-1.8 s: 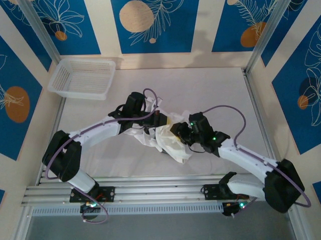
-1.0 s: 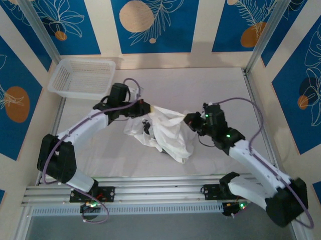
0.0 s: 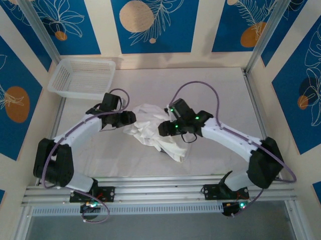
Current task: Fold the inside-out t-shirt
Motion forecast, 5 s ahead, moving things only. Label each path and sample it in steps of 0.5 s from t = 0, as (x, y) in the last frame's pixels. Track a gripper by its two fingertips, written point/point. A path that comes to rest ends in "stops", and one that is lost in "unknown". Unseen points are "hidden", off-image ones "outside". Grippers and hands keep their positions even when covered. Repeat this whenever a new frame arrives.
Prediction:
white t-shirt: (160, 130) (160, 130) (163, 129) (162, 129) (162, 129) (162, 129) (163, 129) (164, 128) (165, 125) (167, 102) (168, 117)
robot's left gripper: (127, 122)/(134, 120) (138, 134)/(147, 131) (145, 118)/(145, 118) (144, 111)/(148, 109) (113, 109)/(119, 107) (109, 121)/(115, 119) (109, 122)/(116, 120) (126, 129)/(133, 127) (129, 123)/(133, 122) (110, 86)/(110, 86) (94, 114)/(98, 112)
robot's right gripper: (161, 131)/(169, 129) (164, 137)/(173, 135) (179, 134)/(188, 133) (171, 128)/(180, 123) (138, 132)/(143, 125) (140, 136)/(145, 128) (144, 130)/(144, 130) (170, 104)/(170, 104) (175, 107)/(175, 107) (228, 68)/(228, 68) (241, 86)/(241, 86)

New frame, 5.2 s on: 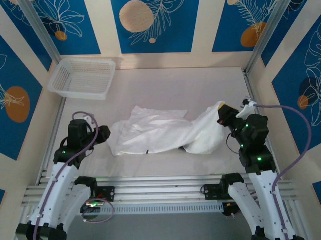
white t-shirt: (168, 133) (167, 134) (167, 134) (167, 133) (167, 133) (167, 133) (170, 131) (175, 117) (170, 128) (164, 140) (163, 141)
robot's left gripper: (101, 132)/(107, 129) (116, 129)/(126, 130) (117, 135)/(124, 136) (117, 127)/(117, 127) (120, 134)/(124, 134) (117, 137)/(122, 137) (124, 132)/(124, 132) (97, 94)/(97, 94) (94, 134)/(100, 132) (114, 138)/(120, 136) (129, 143)/(133, 142)
robot's right gripper: (222, 104)/(222, 104) (214, 113)/(214, 113) (212, 115)/(212, 115) (220, 110)/(220, 110) (218, 109)/(218, 109) (218, 109)/(218, 109) (217, 108)/(217, 108) (238, 69)/(238, 69) (242, 108)/(242, 108) (220, 121)/(220, 121) (211, 130)/(211, 130)

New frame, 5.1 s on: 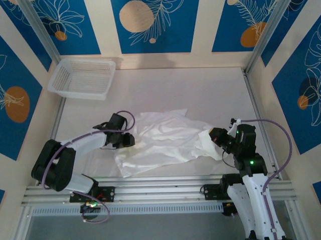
white t-shirt: (163, 141) (163, 141) (163, 141) (164, 133) (165, 129) (167, 131) (168, 134) (168, 134) (168, 134) (175, 110) (184, 80)
robot's left gripper: (128, 144)/(133, 143) (131, 141)/(134, 141) (133, 142)/(134, 142) (120, 103)/(120, 103) (115, 107)/(115, 107) (128, 116)/(128, 116) (120, 114)/(124, 113) (117, 127)/(122, 125) (119, 129)/(123, 127) (121, 127)/(121, 127) (76, 34)/(76, 34)
robot's right gripper: (211, 130)/(211, 130) (210, 130)/(210, 130) (210, 130)/(210, 130) (222, 107)/(222, 107) (232, 103)/(232, 103) (225, 109)/(225, 109) (226, 109)/(226, 109) (224, 109)/(224, 109) (224, 109)/(224, 109) (225, 107)/(225, 107) (271, 24)/(271, 24)

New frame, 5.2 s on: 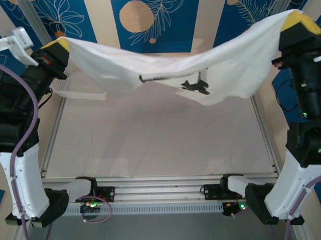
white t-shirt: (188, 67) (178, 98) (172, 80) (175, 74) (171, 101) (170, 110) (171, 114) (170, 115) (170, 119) stops
robot's left gripper: (64, 40)/(64, 40) (71, 33)/(71, 33) (87, 19)/(87, 19) (120, 82)/(120, 82) (124, 121)/(124, 121) (99, 124)/(108, 122) (128, 107)/(128, 107) (124, 116)/(124, 116) (120, 118)/(124, 116) (122, 131)/(122, 131) (114, 128)/(120, 125)
robot's right gripper: (295, 12)/(295, 12) outside outside (223, 75)/(223, 75) (211, 120)/(211, 120) (228, 114)/(234, 119) (212, 113)/(213, 115) (206, 131)/(207, 132) (219, 125)/(222, 129) (227, 132)/(228, 134) (224, 133)/(227, 138)

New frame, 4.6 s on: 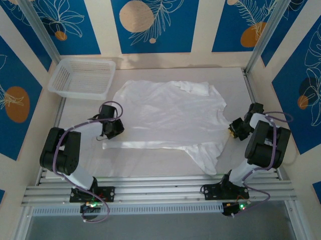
white t-shirt: (171, 119) (170, 119) (170, 118) (170, 118) (170, 118) (170, 116) (171, 113) (172, 109) stops
robot's left gripper: (121, 131)/(121, 131) (109, 128)/(117, 124) (99, 139)/(109, 133) (102, 147)/(109, 142) (102, 149)/(107, 145) (104, 143)/(104, 143) (108, 126)/(108, 126) (111, 120)/(111, 120) (109, 115)/(109, 115) (112, 115)/(112, 114) (112, 104)/(121, 100)
robot's right gripper: (230, 132)/(231, 133) (223, 140)/(227, 146) (220, 151)/(221, 152) (223, 138)/(223, 138) (221, 139)/(221, 139) (227, 144)/(227, 144) (228, 132)/(228, 132) (227, 121)/(227, 121) (227, 117)/(227, 117) (222, 115)/(225, 119) (219, 133)/(224, 139)

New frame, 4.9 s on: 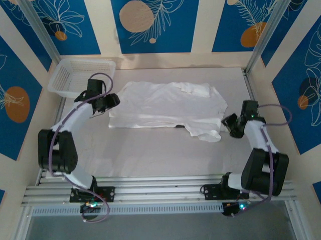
white t-shirt: (172, 107) (172, 107) (172, 107) (172, 107) (171, 107) (170, 106) (170, 107) (170, 114) (171, 125) (171, 131) (171, 131)
robot's left gripper: (110, 106)/(118, 102) (116, 111)/(125, 108) (116, 112)/(125, 109) (116, 113)/(125, 110) (124, 116)/(136, 115) (130, 118)/(144, 119) (132, 114)/(132, 114) (127, 124)/(127, 124) (126, 147)/(127, 146) (124, 126)/(134, 124) (123, 128)/(133, 127)
robot's right gripper: (224, 123)/(228, 129) (215, 137)/(218, 140) (216, 133)/(216, 133) (216, 132)/(221, 138) (212, 131)/(212, 131) (210, 89)/(214, 94) (221, 120)/(222, 120) (224, 127)/(224, 127) (228, 142)/(228, 143) (212, 109)/(217, 113) (208, 112)/(208, 113)

